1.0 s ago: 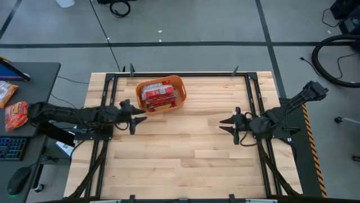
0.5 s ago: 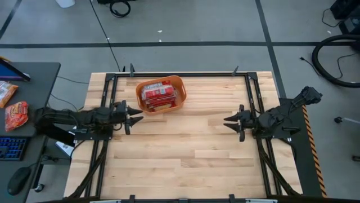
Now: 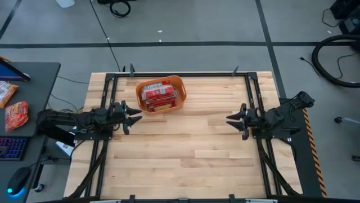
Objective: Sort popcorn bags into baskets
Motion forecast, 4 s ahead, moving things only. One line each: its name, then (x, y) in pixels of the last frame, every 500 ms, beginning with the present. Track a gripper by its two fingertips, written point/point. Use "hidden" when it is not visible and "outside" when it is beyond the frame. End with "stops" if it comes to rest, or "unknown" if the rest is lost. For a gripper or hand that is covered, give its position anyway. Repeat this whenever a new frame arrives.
robot's right gripper: (226, 122)/(226, 117) (227, 119)/(227, 115) (228, 119)/(228, 114) (226, 119)/(227, 114) (227, 115)/(227, 110) stops

